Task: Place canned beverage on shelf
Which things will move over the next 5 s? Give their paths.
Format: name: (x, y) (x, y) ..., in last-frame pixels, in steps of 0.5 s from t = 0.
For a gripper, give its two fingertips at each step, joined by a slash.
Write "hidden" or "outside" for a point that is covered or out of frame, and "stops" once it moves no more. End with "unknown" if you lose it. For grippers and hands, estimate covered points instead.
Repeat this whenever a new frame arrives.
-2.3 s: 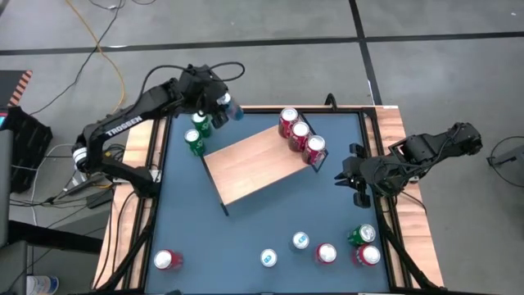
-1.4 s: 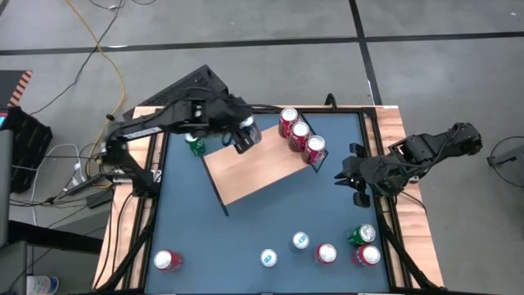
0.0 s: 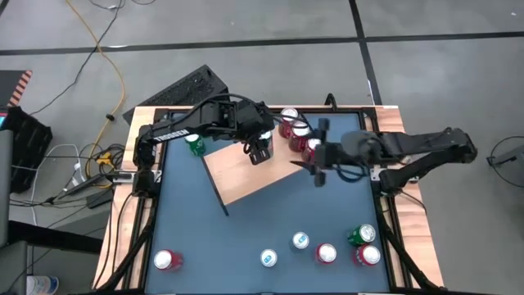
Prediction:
robot's left gripper: (260, 126)/(265, 139) (261, 131)/(266, 144) (263, 131)/(267, 144) (265, 134)/(268, 148) (262, 131)/(266, 145) (263, 132)/(267, 146) (265, 132)/(268, 146) (268, 130)/(271, 145) (268, 130)/(271, 145) (268, 134)/(270, 154) (255, 124)/(259, 145)
robot's right gripper: (290, 160)/(292, 138) (273, 152)/(271, 130) (267, 152)/(266, 132) (268, 150)/(266, 130) (269, 146)/(268, 126) (268, 147)/(266, 130) (268, 144)/(267, 134) (269, 154)/(266, 130) (268, 146)/(267, 132) (269, 147)/(267, 136) (269, 132)/(269, 122)

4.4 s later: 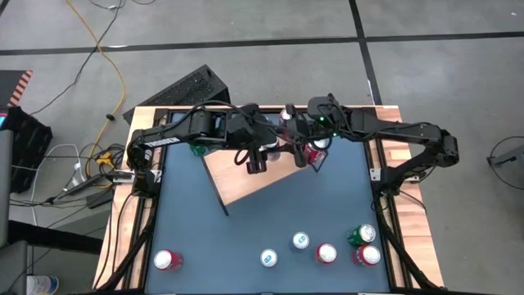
slim blue and silver can: (271, 148) (271, 144) (272, 139) (279, 135) (288, 137) (280, 147) (270, 153) (269, 150) (268, 147) (268, 144) (266, 142)
robot's left gripper: (269, 133)/(271, 150) (258, 126)/(262, 148) (257, 125)/(261, 147) (262, 127)/(264, 148) (262, 127)/(266, 147) (256, 129)/(258, 148) (267, 143)/(266, 162) (271, 143)/(271, 161) (271, 146)/(271, 159) (271, 144)/(272, 156) (267, 137)/(269, 149)
robot's right gripper: (268, 146)/(267, 135) (269, 138)/(268, 128) (272, 129)/(270, 119) (279, 133)/(276, 122) (293, 137)/(290, 125) (282, 147)/(278, 135) (272, 153)/(267, 141) (271, 151)/(267, 139) (271, 151)/(267, 139) (273, 150)/(268, 132) (286, 136)/(284, 118)

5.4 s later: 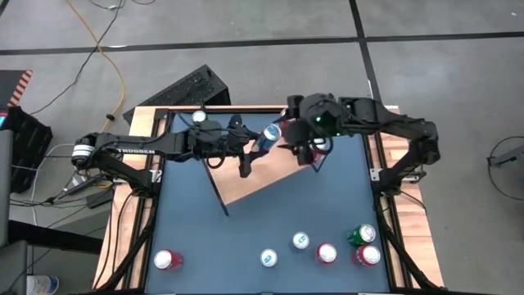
slim blue and silver can: (265, 141) (265, 140) (266, 140) (266, 140) (269, 130) stops
robot's left gripper: (265, 136)/(268, 149) (265, 136)/(268, 149) (265, 136)/(268, 149) (264, 140)/(266, 159) (241, 139)/(245, 158) stops
robot's right gripper: (277, 144)/(274, 123) (270, 143)/(266, 119) (268, 143)/(264, 124) (269, 141)/(265, 128) (273, 124)/(270, 111) (273, 129)/(269, 118) (272, 130)/(268, 119) (270, 129)/(266, 119) (270, 130)/(265, 114) (268, 129)/(263, 112) (277, 134)/(272, 115)

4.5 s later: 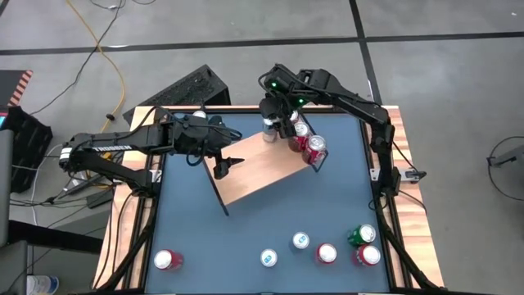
robot's left gripper: (241, 140)/(244, 159) (241, 140)/(244, 159) (241, 148)/(244, 168) (242, 157)/(243, 177) (242, 159)/(243, 180) stops
robot's right gripper: (267, 128)/(263, 111) (279, 135)/(273, 116) (305, 210)/(296, 190) (299, 244)/(292, 224) (299, 248)/(293, 229) (299, 252)/(293, 233) (299, 253)/(293, 234) (301, 252)/(295, 234) (300, 247)/(297, 235) (301, 236)/(295, 224) (300, 189)/(295, 176)

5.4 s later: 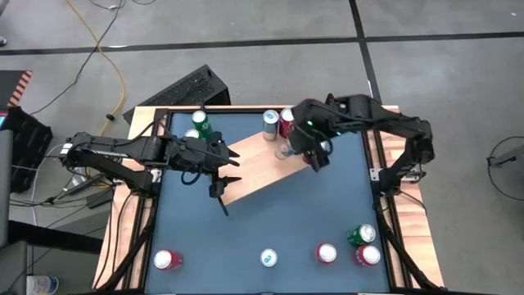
slim blue and silver can: (288, 147) (282, 142) (280, 139) stops
robot's left gripper: (240, 157)/(242, 177) (239, 155)/(242, 176) (239, 155)/(241, 176) (239, 155)/(241, 176) (239, 155)/(242, 176) (243, 148)/(247, 168) (257, 126)/(266, 143) (265, 133)/(269, 140) (268, 135)/(270, 139) (269, 133)/(271, 137) (271, 139)/(273, 143)
robot's right gripper: (293, 150)/(289, 138) (286, 147)/(280, 136) (286, 145)/(280, 132) (286, 142)/(281, 127) (283, 146)/(279, 130) (286, 148)/(280, 132) (303, 148)/(300, 130) (309, 156)/(305, 138) (308, 157)/(304, 138) (305, 154)/(301, 135) (305, 154)/(302, 135)

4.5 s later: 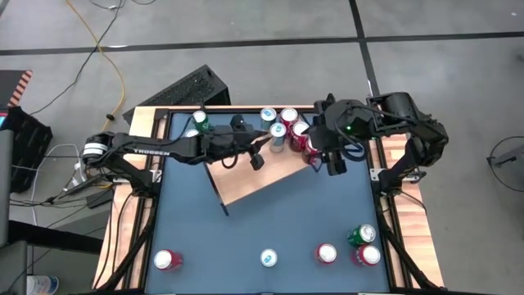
robot's left gripper: (269, 133)/(271, 137) (271, 139)/(273, 143) (256, 127)/(257, 128) (253, 112)/(253, 112) (258, 115)/(258, 115) (259, 118)/(259, 118) (261, 121)/(261, 121) (262, 127)/(262, 127) (260, 112)/(260, 112) (266, 120)/(266, 120) (267, 123)/(267, 123)

